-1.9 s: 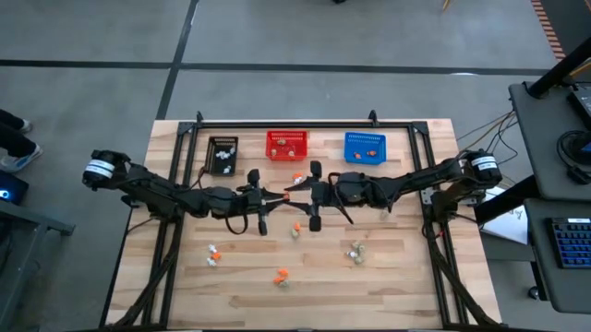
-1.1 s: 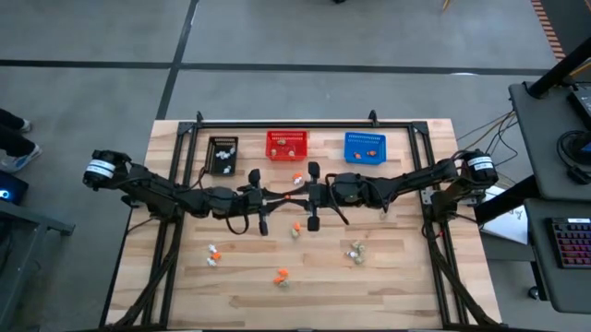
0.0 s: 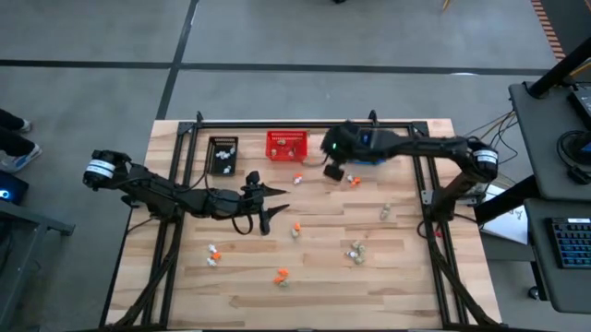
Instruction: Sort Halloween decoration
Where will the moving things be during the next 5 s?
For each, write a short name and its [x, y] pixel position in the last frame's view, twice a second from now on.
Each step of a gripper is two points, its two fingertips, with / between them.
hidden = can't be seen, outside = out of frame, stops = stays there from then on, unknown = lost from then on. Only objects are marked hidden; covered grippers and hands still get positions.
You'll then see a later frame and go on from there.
robot's left gripper: [286, 193]/[289, 204] [286, 192]/[289, 204] [286, 192]/[289, 204] [286, 192]/[289, 204] [281, 184]/[285, 195] [279, 181]/[283, 191] [279, 178]/[283, 188] [278, 170]/[283, 179] [277, 164]/[282, 173] stops
robot's right gripper: [331, 151]/[331, 150] [359, 142]/[359, 141] [357, 146]/[359, 144] [355, 145]/[358, 141] [348, 149]/[352, 146] [330, 183]/[333, 179] [333, 222]/[335, 219] [357, 234]/[360, 231] [378, 227]/[384, 223] [383, 218]/[391, 215] [380, 216]/[388, 214]

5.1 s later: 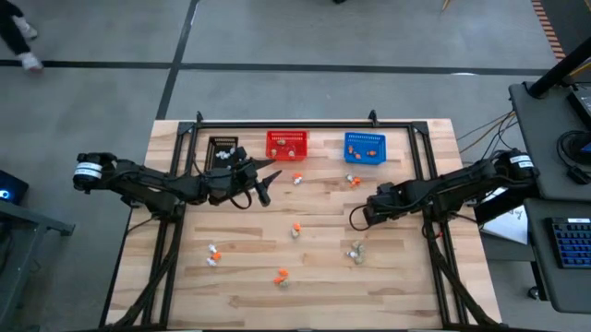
robot's right gripper: [380, 216]/[388, 214] [381, 216]/[386, 215] [374, 217]/[378, 215] [344, 199]/[347, 197] [330, 167]/[333, 165] [324, 146]/[326, 144] [303, 135]/[306, 133] [296, 133]/[299, 130] [296, 138]/[298, 135] stops

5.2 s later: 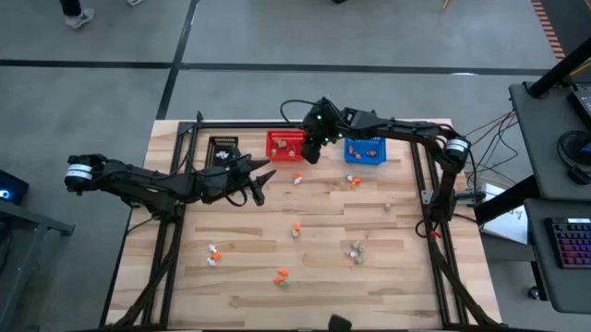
robot's left gripper: [270, 161]/[275, 169] [275, 185]/[278, 193] [258, 217]/[260, 227] [223, 236]/[221, 246] [214, 240]/[211, 250] [212, 242]/[209, 252] [215, 244]/[212, 253] [214, 246]/[214, 248] [220, 241]/[220, 241] [234, 211]/[234, 212] [222, 160]/[222, 161]
robot's right gripper: [301, 144]/[304, 138] [308, 172]/[310, 167] [310, 196]/[310, 192] [309, 200]/[309, 195] [309, 200]/[310, 195] [311, 202]/[311, 197] [311, 202]/[311, 197] [310, 202]/[311, 197] [311, 202]/[312, 198] [324, 208]/[324, 203] [324, 209]/[324, 205]

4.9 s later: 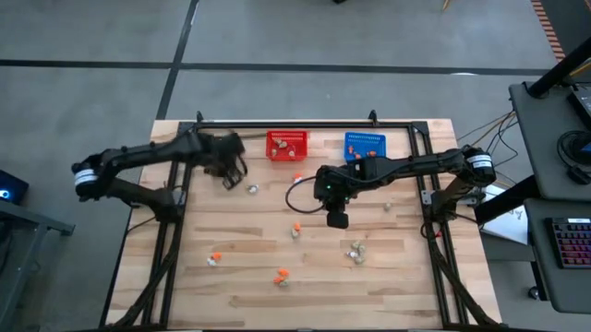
robot's left gripper: [227, 166]/[227, 166] [218, 157]/[218, 157] [214, 156]/[215, 157] [216, 151]/[220, 157] [236, 155]/[240, 160] [262, 177]/[265, 184] [270, 182]/[272, 189] stops
robot's right gripper: [324, 209]/[324, 205] [324, 209]/[324, 205] [324, 209]/[324, 205] [321, 209]/[321, 205] [315, 210]/[315, 205] [327, 220]/[328, 216] [354, 234]/[354, 229] [359, 241]/[355, 231] [360, 247]/[356, 237] [356, 248]/[353, 239] [354, 246]/[352, 237]

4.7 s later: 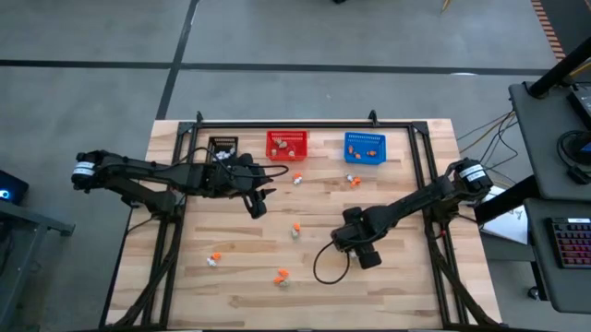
small beige skull: hidden hidden hidden hidden [284, 151] hidden hidden hidden hidden hidden [297, 152]
robot's left gripper: [273, 181]/[275, 188] [273, 181]/[275, 188] [274, 181]/[276, 188] [275, 177]/[277, 185] [267, 170]/[269, 178] [264, 169]/[266, 177] [264, 167]/[266, 175] [264, 167]/[266, 175] [253, 182]/[256, 188] [244, 213]/[246, 221] [226, 238]/[229, 246]
robot's right gripper: [358, 248]/[354, 239] [353, 242]/[351, 234] [351, 235]/[350, 232] [321, 213]/[321, 209] [284, 153]/[285, 150] [286, 138]/[288, 136] [295, 140]/[296, 138] [294, 141]/[296, 137] [292, 143]/[294, 139] [295, 169]/[296, 165] [304, 200]/[304, 196]

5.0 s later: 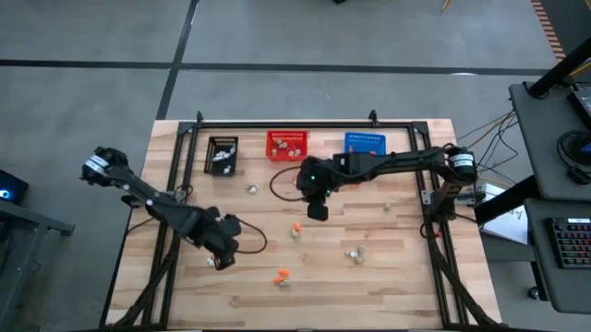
robot's left gripper: [226, 238]/[229, 246] [220, 245]/[224, 256] [219, 247]/[223, 257] [215, 249]/[220, 258] [214, 250]/[218, 259] [214, 252]/[217, 257] [222, 251]/[223, 252] [251, 219]/[251, 220] [273, 218]/[273, 219] [280, 218]/[280, 219] [279, 211]/[279, 212]
robot's right gripper: [304, 200]/[304, 196] [304, 207]/[304, 203] [303, 207]/[304, 203] [303, 207]/[303, 203] [303, 207]/[303, 203] [303, 207]/[303, 203] [312, 207]/[312, 203] [312, 212]/[312, 208] [288, 217]/[288, 212] [285, 222]/[283, 211] [281, 217]/[280, 204]

